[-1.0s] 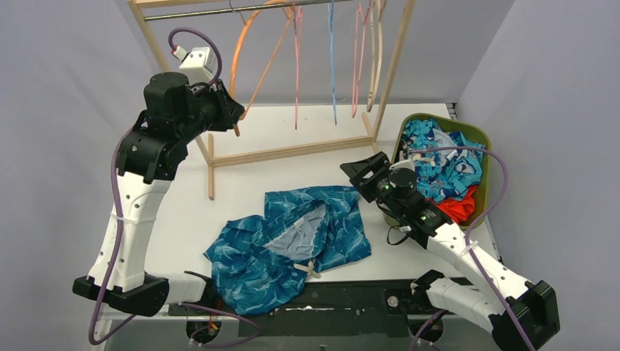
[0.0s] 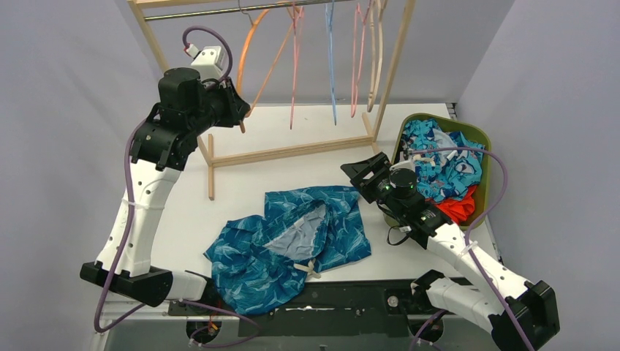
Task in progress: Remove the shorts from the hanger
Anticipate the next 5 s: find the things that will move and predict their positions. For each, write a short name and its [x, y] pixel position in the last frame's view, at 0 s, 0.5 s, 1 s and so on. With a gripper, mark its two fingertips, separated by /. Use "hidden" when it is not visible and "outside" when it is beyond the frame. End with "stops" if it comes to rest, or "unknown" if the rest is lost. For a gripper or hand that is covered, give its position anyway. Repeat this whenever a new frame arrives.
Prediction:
orange hanger: [263, 58] [246, 59] [250, 62] [248, 61] [251, 62] stops
blue patterned shorts: [286, 244] [286, 244] [286, 244] [286, 244] [287, 246] [285, 245] [283, 241] [300, 235] [312, 225] [350, 206] [401, 188]
robot's left gripper: [245, 105]/[247, 105] [233, 119]/[260, 122] [213, 159]/[240, 160] [233, 205]/[253, 199] [258, 241]/[270, 231] [257, 232]/[263, 225] [232, 212]/[241, 204] [228, 212]/[239, 205] [228, 213]/[244, 206] [222, 207]/[241, 202] [220, 206]/[239, 202]
robot's right gripper: [344, 167]/[352, 178] [343, 166]/[352, 178] [322, 189]/[338, 194] [314, 225]/[331, 231] [280, 214]/[298, 219] [276, 221]/[298, 223] [281, 225]/[299, 221] [317, 223]/[318, 222] [326, 193]/[327, 193] [356, 178]/[357, 178] [422, 151]/[424, 151]

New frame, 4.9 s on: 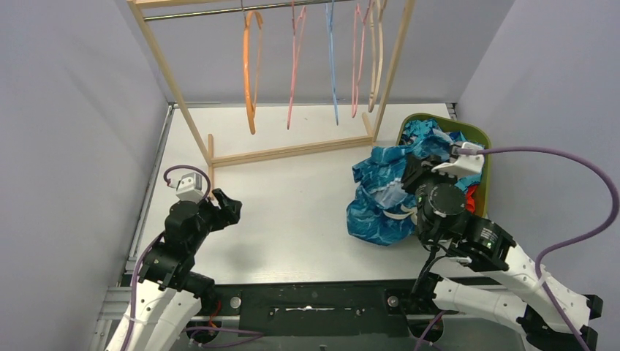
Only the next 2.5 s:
blue patterned shorts: [397, 191] [425, 169] [440, 161] [439, 167] [435, 173] [433, 175]
robot's left gripper: [220, 206]/[239, 202] [220, 206]/[239, 202] [219, 206]/[238, 201] [218, 205]/[237, 201] [217, 205]/[237, 200] [205, 207]/[229, 197]
robot's right gripper: [411, 155]/[412, 155] [464, 117]/[466, 118] [490, 104]/[492, 105] [492, 95]/[494, 95] [441, 179]/[442, 179] [449, 157]/[473, 171]

